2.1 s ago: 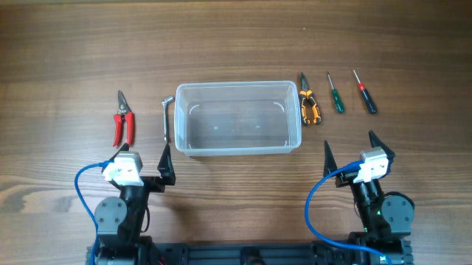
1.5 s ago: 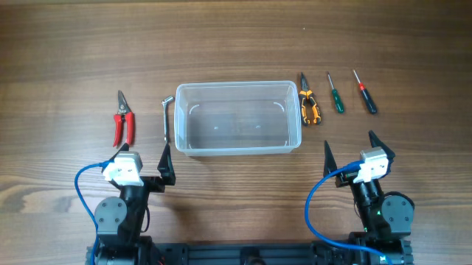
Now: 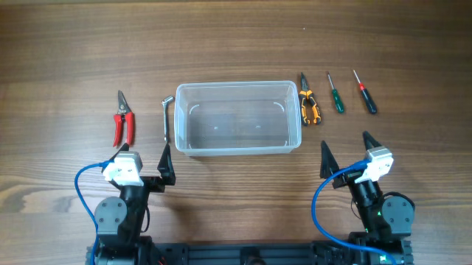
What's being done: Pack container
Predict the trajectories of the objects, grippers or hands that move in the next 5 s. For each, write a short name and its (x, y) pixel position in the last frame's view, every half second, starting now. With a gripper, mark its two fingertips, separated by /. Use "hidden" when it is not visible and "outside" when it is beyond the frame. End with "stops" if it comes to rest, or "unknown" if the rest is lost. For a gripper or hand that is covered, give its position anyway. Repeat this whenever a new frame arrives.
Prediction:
robot's right gripper: (324, 141)/(362, 132) (320, 143)/(352, 134) (326, 82)/(360, 83) (335, 44)/(372, 39) (343, 65)/(381, 54) (331, 97)/(364, 93) (327, 101)/(359, 98) (326, 105)/(357, 101) (330, 105)/(356, 100) (327, 102)/(356, 97) (331, 103)/(353, 99)

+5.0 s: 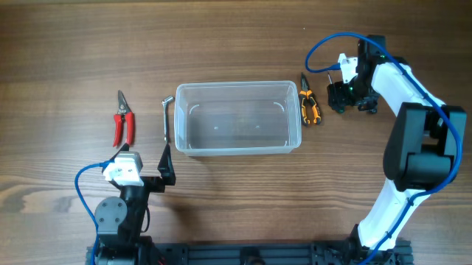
green-handled screwdriver: (336, 93) (336, 93) (336, 93) (336, 93) (336, 93) (337, 88) (343, 68) (340, 53) (295, 70) (248, 100) (242, 120)
robot's right gripper: (331, 103)/(353, 99) (330, 103)/(347, 100) (327, 103)/(345, 99) (332, 103)/(343, 101) (335, 103)/(340, 102) (336, 98)/(340, 97) (340, 80)/(344, 79) (345, 51)/(350, 49) (288, 75)/(291, 71) (242, 108)/(243, 103) (243, 122)/(244, 117)

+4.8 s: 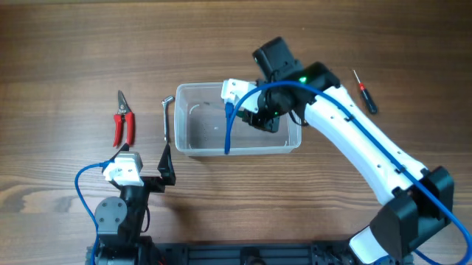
green-handled screwdriver: (246, 115) (236, 129) (237, 135) stops
robot's right gripper: (245, 119)/(246, 114) (248, 132)/(249, 127) (250, 139)/(251, 117) (243, 125)/(251, 102) (297, 69)/(324, 54) (383, 65)/(413, 63) (360, 95)/(389, 93) (356, 99)/(383, 97) (352, 106)/(378, 103) (354, 106)/(375, 103) (358, 105)/(371, 103)

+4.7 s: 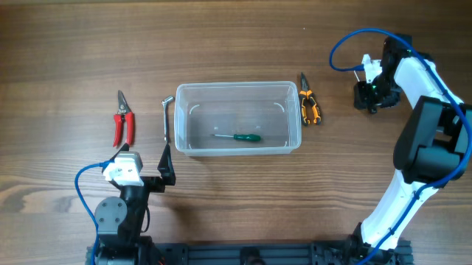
red and black screwdriver: (365, 93) (364, 92) (363, 92) (364, 90) (365, 71) (335, 63) (283, 80) (250, 102) (246, 113) (242, 119) (242, 120)
robot's right gripper: (357, 105)/(373, 103) (360, 105)/(369, 104) (363, 104)/(367, 104) (362, 102)/(366, 102) (369, 78)/(374, 78) (334, 76)/(339, 75) (281, 98)/(285, 95) (252, 117)/(255, 113) (256, 122)/(257, 118) (255, 130)/(256, 125) (251, 136)/(258, 110)

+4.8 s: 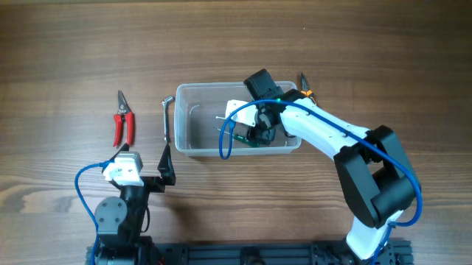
robot's right gripper: (252, 136)/(257, 112) (244, 117)/(253, 89) (287, 70)/(311, 50) (328, 74)/(347, 69) (312, 104)/(330, 101) (314, 103)/(332, 102) (318, 102)/(335, 101) (315, 108)/(334, 106) (313, 110)/(332, 108) (312, 106)/(331, 104) (310, 105)/(326, 101)

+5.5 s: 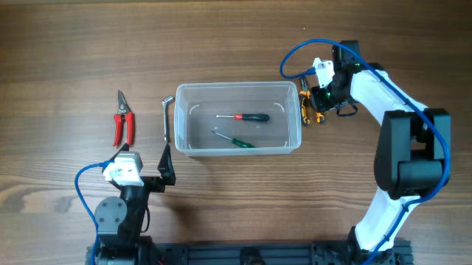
orange and black pliers: (310, 101) (310, 100) (312, 96) (317, 82) (316, 67) (282, 75) (256, 102) (250, 118) (247, 125) stops
robot's right gripper: (313, 104)/(321, 102) (316, 105)/(317, 105) (316, 105)/(317, 104) (321, 88)/(323, 88) (334, 61)/(336, 61) (299, 64)/(301, 62) (265, 102)/(266, 100) (261, 113)/(261, 111) (257, 121)/(257, 119) (255, 122)/(255, 119) (253, 124)/(253, 116)

